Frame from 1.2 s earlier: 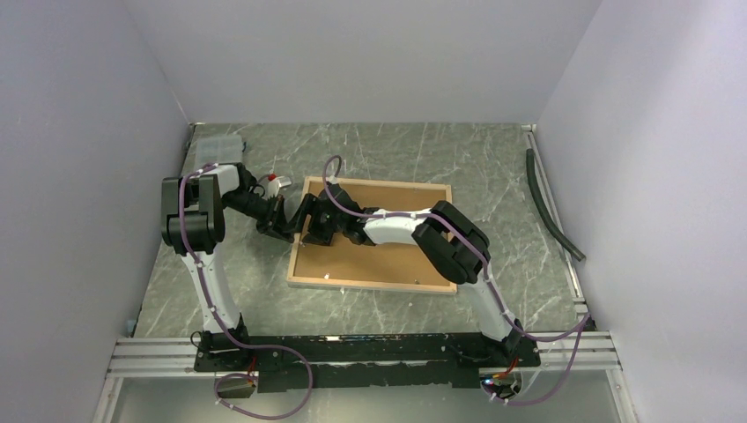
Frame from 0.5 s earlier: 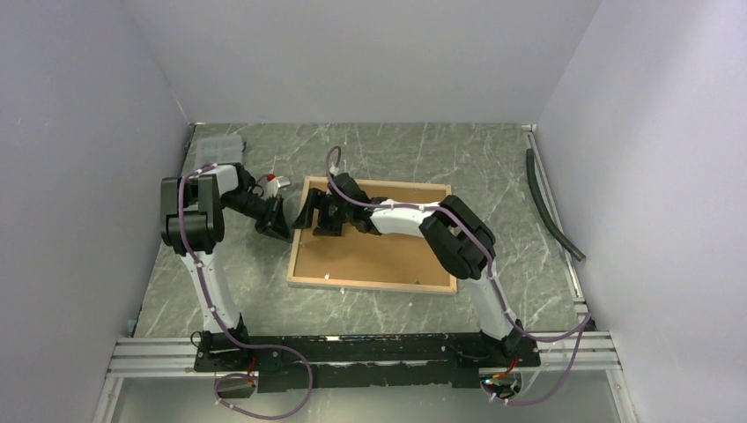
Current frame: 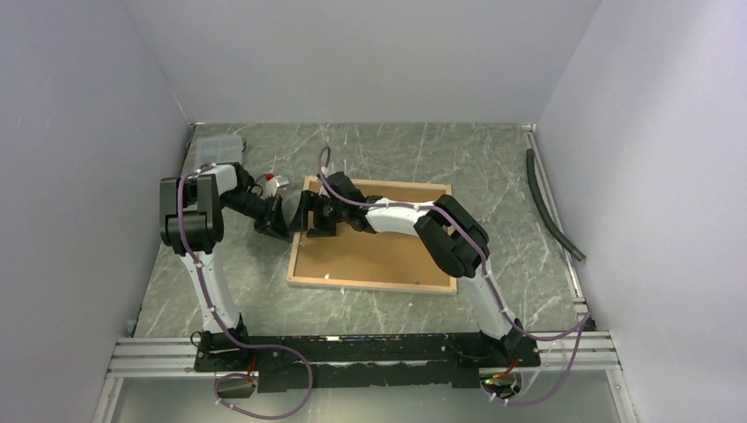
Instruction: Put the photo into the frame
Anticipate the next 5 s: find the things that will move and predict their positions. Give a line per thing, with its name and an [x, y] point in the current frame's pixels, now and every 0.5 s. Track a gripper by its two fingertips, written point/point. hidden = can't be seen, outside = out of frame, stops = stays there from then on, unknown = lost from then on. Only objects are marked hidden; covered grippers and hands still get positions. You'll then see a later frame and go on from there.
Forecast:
wooden picture frame with photo: [375, 233] [375, 233] [375, 233] [375, 233] [375, 233] [371, 232] [365, 232] [360, 225] [360, 216] stops
robot's left gripper: [292, 239]/[292, 239] [292, 239]/[292, 239] [292, 238]/[292, 238] [270, 218]/[275, 217] [232, 214]/[249, 214] [221, 212]/[240, 218] [254, 234]/[267, 262] [275, 222]/[275, 258] [285, 215]/[284, 219] [284, 210]/[284, 215] [284, 207]/[284, 212]
robot's right gripper: [288, 232]/[307, 235] [283, 237]/[301, 241] [282, 236]/[303, 237] [336, 270]/[358, 253] [361, 293]/[373, 277] [365, 288]/[369, 281] [344, 277]/[349, 271] [326, 248]/[331, 244] [330, 230]/[343, 220] [352, 248]/[366, 223] [360, 231]/[365, 220]

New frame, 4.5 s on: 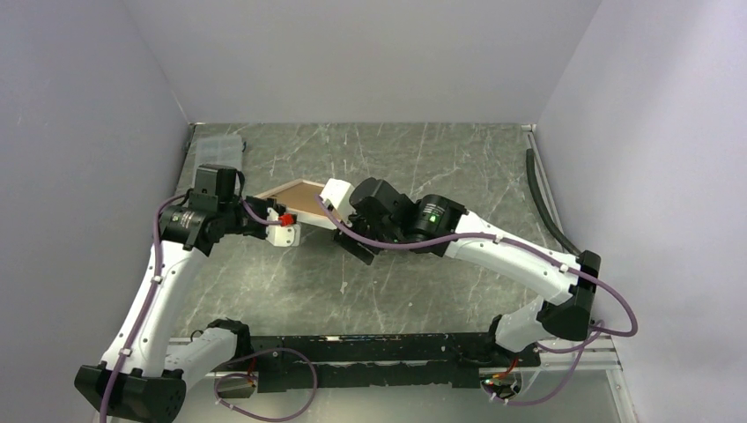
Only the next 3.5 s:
wooden picture frame with photo: [361, 216] [358, 215] [348, 212] [373, 200] [376, 214] stops
robot's left gripper: [284, 210]/[284, 215] [284, 206]/[284, 211] [250, 158]/[272, 192] [241, 174]/[265, 190] [234, 198]/[259, 204] [244, 223]/[268, 225] [249, 221]/[272, 223] [249, 213]/[274, 218]
robot's right gripper: [353, 248]/[367, 223] [360, 230]/[364, 221] [344, 197]/[350, 190] [402, 170]/[410, 170] [419, 206]/[425, 209] [414, 210]/[438, 222] [472, 195]/[503, 208] [498, 212]/[528, 228]

